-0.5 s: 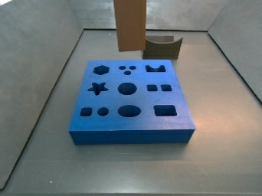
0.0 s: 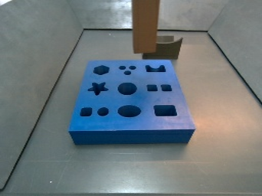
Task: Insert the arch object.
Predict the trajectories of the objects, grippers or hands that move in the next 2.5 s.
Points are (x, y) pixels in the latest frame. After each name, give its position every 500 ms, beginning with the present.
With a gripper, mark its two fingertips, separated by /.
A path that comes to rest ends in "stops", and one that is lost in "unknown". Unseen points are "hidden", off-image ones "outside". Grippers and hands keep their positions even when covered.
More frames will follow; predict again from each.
brown arch peg: (146, 15) (158, 23) (167, 29) (160, 35) (159, 44) (156, 52)
robot gripper: outside (145, 10)/(172, 9) (155, 18)/(183, 16) (149, 24)/(175, 23) (147, 33)/(174, 32) (144, 43)/(171, 42)

